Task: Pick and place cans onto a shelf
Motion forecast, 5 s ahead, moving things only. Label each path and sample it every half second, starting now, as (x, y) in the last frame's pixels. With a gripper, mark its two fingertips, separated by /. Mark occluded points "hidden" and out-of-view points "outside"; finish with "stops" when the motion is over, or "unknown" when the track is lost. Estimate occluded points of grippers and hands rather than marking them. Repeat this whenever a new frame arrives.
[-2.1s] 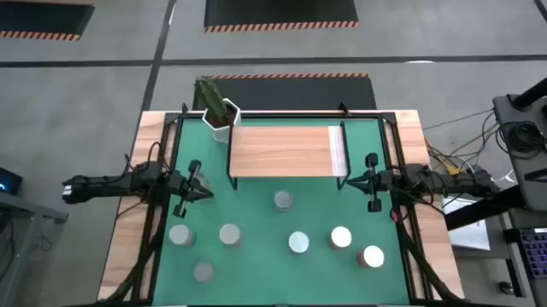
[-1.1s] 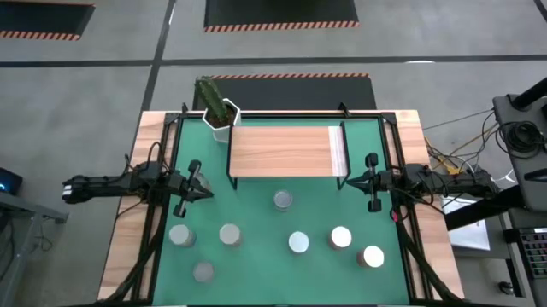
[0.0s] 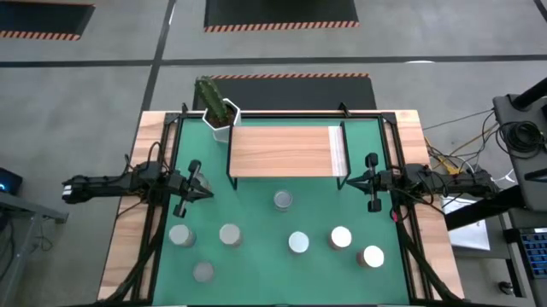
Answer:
robot's left gripper: (213, 196)/(213, 196) (213, 196)/(213, 196) (204, 183)/(204, 183) (189, 173)/(189, 173) (188, 159)/(188, 159) (210, 161)/(210, 161) (242, 188)/(242, 188) (224, 223)/(224, 223) (226, 231)/(227, 237) (227, 216)/(230, 240) (231, 222)/(233, 248)
robot's right gripper: (344, 184)/(344, 184) (344, 184)/(344, 184) (346, 180)/(346, 180) (347, 179)/(347, 179) (354, 173)/(354, 173) stops

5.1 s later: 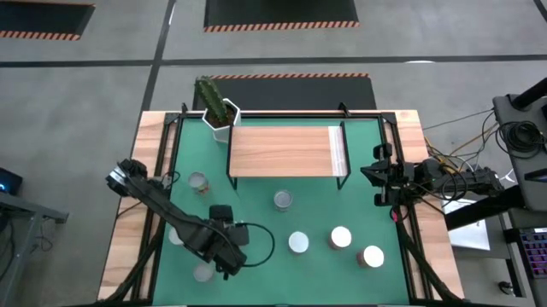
orange can with silver lid: hidden hidden hidden hidden (248, 218) (260, 188) hidden hidden hidden hidden hidden
robot's left gripper: (233, 224)/(234, 249) (229, 222)/(230, 246) (228, 222)/(229, 245) (231, 224)/(230, 242) (248, 210)/(246, 230) (252, 168)/(251, 188) (253, 149)/(250, 168) (251, 140)/(249, 158) stops

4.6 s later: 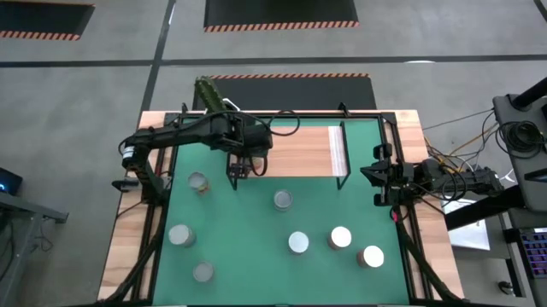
robot's left gripper: (251, 140)/(247, 163) (254, 142)/(252, 164) (269, 161)/(268, 171) (258, 160)/(258, 161) (255, 158)/(255, 158) (254, 155)/(254, 155) (250, 157)/(250, 157) (252, 154)/(252, 154) (257, 156)/(257, 156) (252, 155)/(252, 155) (262, 169)/(262, 169)

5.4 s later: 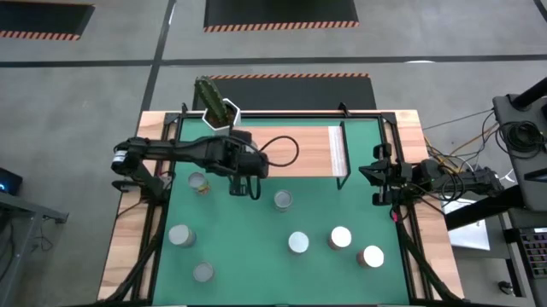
orange can with silver lid: (248, 149) (246, 144) (245, 142) (246, 142) (246, 140) (247, 136) (246, 135) (245, 132) stops
robot's left gripper: (249, 162)/(249, 162) (242, 153)/(242, 153) (240, 149)/(240, 149) (249, 159)/(249, 159) (248, 151)/(248, 151) (251, 143)/(251, 143) (249, 142)/(249, 142) (245, 139)/(245, 139) (246, 138)/(246, 138) (245, 136)/(245, 136) (265, 164)/(265, 164)

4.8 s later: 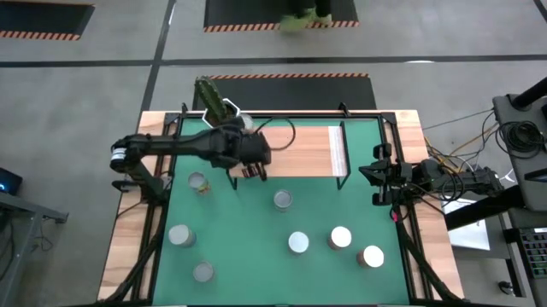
robot's left gripper: (253, 144)/(253, 144) (270, 209)/(270, 209) (253, 207)/(253, 207) (238, 193)/(238, 193) stops
robot's right gripper: (351, 171)/(351, 171) (352, 171)/(352, 171) (344, 177)/(344, 176) (325, 183)/(325, 183) (310, 207)/(310, 207) (301, 212)/(301, 212) (284, 213)/(284, 213) (282, 208)/(283, 207) (278, 211)/(286, 200) (276, 224)/(289, 210) (281, 221)/(296, 208)

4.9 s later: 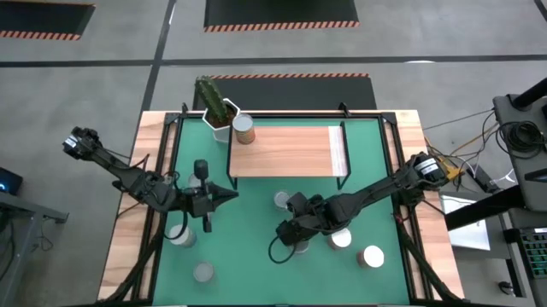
robot's right gripper: (281, 224)/(296, 211) (284, 223)/(298, 210) (288, 239)/(302, 226) (289, 241)/(304, 229) (290, 244)/(306, 232) (287, 250)/(302, 237) (293, 243)/(306, 229) (289, 248)/(301, 231) (293, 246)/(308, 230) (292, 248)/(306, 233) (293, 249)/(305, 237)

